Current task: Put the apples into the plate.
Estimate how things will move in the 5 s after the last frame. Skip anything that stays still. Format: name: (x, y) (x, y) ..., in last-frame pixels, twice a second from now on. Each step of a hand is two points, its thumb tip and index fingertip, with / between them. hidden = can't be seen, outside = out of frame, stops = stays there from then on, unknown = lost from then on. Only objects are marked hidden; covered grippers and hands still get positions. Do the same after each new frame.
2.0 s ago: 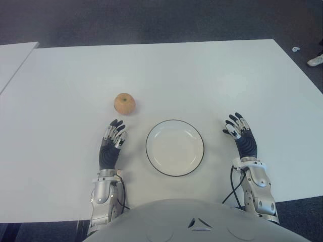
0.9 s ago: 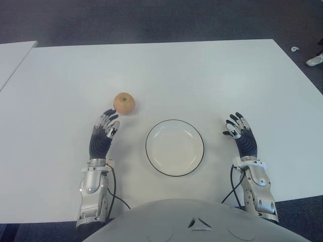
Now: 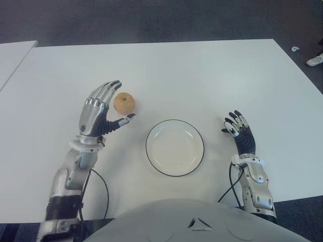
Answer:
red-yellow apple: (125, 103) (125, 103) (125, 103) (125, 103) (125, 104) (125, 104) (124, 104) (124, 106) (124, 105) (126, 101) (128, 96)
left robot hand: (135, 114)/(122, 84) (137, 111)/(129, 80) (139, 110)/(135, 82) (139, 111)/(136, 85) (140, 114)/(137, 90) (140, 115)/(135, 94) (141, 114)/(134, 97) (141, 116)/(134, 100) (142, 116)/(135, 99) (145, 112)/(138, 94) (147, 108)/(142, 90)
right robot hand: (225, 123)/(222, 130) (225, 123)/(222, 129) (225, 123)/(221, 128) (225, 124)/(222, 128) (224, 124)/(222, 128) (223, 126)/(222, 128) (224, 126)/(223, 128) (228, 126)/(225, 128) (230, 124)/(226, 127) stops

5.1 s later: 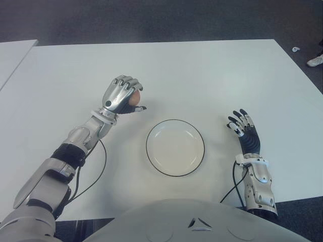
red-yellow apple: (129, 96) (126, 103) (111, 105) (104, 107) stops
left robot hand: (147, 108)/(142, 90) (147, 98)/(143, 79) (156, 100)/(149, 81) (175, 114)/(165, 97) (171, 112)/(160, 96) (170, 111)/(159, 94) (162, 107)/(151, 85) (151, 109)/(141, 82) (140, 110)/(131, 80) (135, 110)/(126, 79) (131, 109)/(121, 83)

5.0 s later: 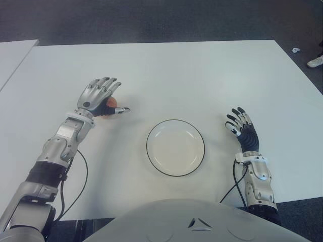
red-yellow apple: (105, 107) (105, 107) (105, 106) (105, 106) (105, 106) (106, 104) (106, 102) (106, 101) (107, 101) (109, 102) (110, 102)
left robot hand: (130, 109)/(121, 84) (126, 110)/(117, 86) (122, 109)/(112, 87) (120, 111)/(111, 89) (119, 112)/(109, 91) (119, 112)/(108, 91) (119, 111)/(108, 89) (119, 110)/(107, 90) (120, 110)/(108, 89) (122, 111)/(110, 89) (124, 111)/(112, 90)
right robot hand: (226, 125)/(226, 122) (226, 125)/(227, 122) (228, 126)/(229, 123) (229, 126)/(231, 123) (232, 126)/(234, 123) (234, 126)/(236, 124) (235, 128)/(237, 125) (238, 128)/(237, 126) (240, 127)/(238, 126) stops

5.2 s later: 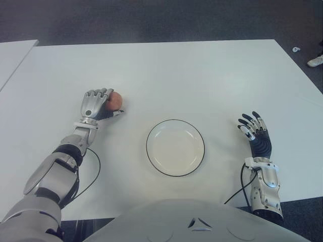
red-yellow apple: (111, 102) (121, 93) (126, 85) (134, 79) (156, 95) (176, 117) (182, 127) (180, 130) (180, 131) stops
left robot hand: (124, 111)/(113, 90) (134, 104)/(124, 79) (140, 98)/(129, 69) (149, 94)/(137, 62) (169, 111)/(161, 78) (187, 134)/(182, 102) (192, 145)/(188, 112) (190, 147)/(187, 115) (190, 149)/(187, 116) (191, 150)/(187, 117) (192, 151)/(188, 119)
right robot hand: (240, 127)/(238, 126) (240, 126)/(237, 125) (238, 125)/(235, 124) (237, 124)/(234, 123) (236, 123)/(233, 123) (235, 123)/(233, 123) stops

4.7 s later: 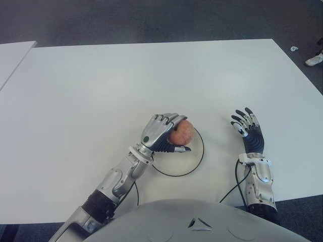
red-yellow apple: (181, 133) (183, 134) (182, 136) (181, 136) (184, 139) (190, 138) (186, 132) (184, 129) (186, 131) stops
left robot hand: (191, 150)/(187, 118) (192, 152)/(189, 119) (192, 154)/(189, 122) (191, 154)/(188, 122) (194, 150)/(190, 114) (194, 148)/(189, 113) (193, 147)/(188, 112) (186, 137)/(177, 103) (165, 112)/(154, 98) (142, 108)/(135, 99) (135, 116)/(129, 109)

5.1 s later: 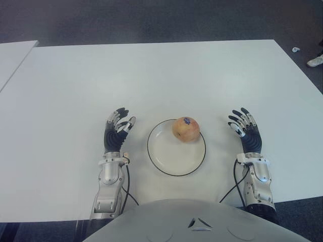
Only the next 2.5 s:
left robot hand: (135, 117)/(128, 111) (133, 120)/(127, 115) (133, 124)/(128, 121) (134, 124)/(129, 122) (134, 124)/(131, 122) (135, 124)/(133, 122)

